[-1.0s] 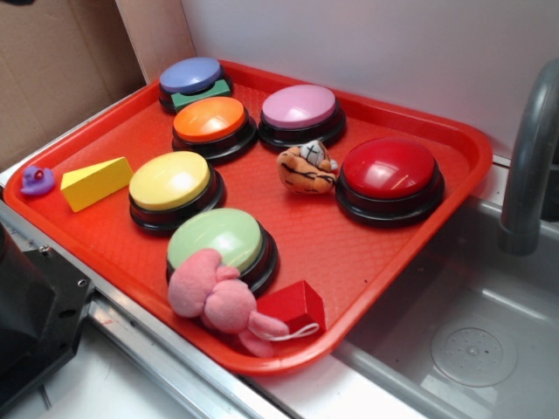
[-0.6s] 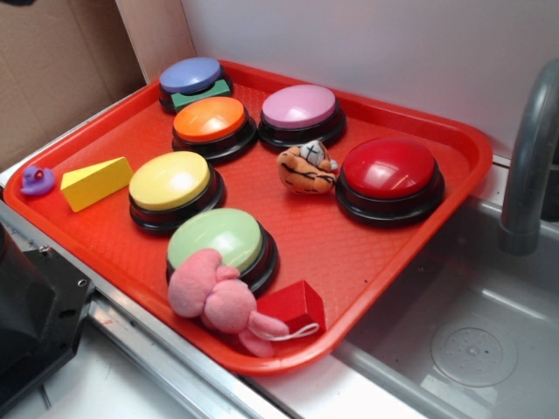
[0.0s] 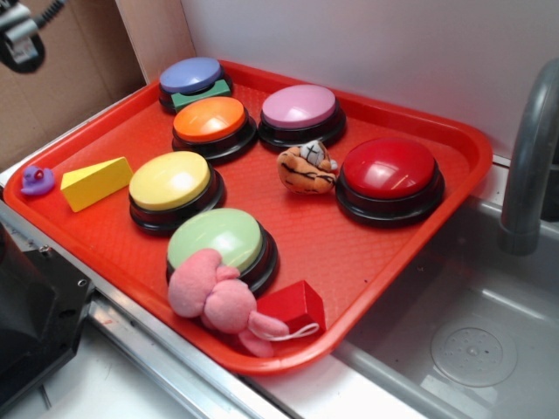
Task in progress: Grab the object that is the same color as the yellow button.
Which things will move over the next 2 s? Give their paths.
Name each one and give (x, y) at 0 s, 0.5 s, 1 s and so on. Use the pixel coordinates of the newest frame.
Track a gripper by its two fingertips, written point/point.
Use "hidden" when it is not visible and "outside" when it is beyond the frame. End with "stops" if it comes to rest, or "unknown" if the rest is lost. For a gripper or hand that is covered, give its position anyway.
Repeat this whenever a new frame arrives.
robot's right gripper: (4, 40)/(35, 61) (44, 98)/(67, 127) (73, 143)/(90, 175) (87, 173)/(101, 205) (86, 187)/(98, 209)

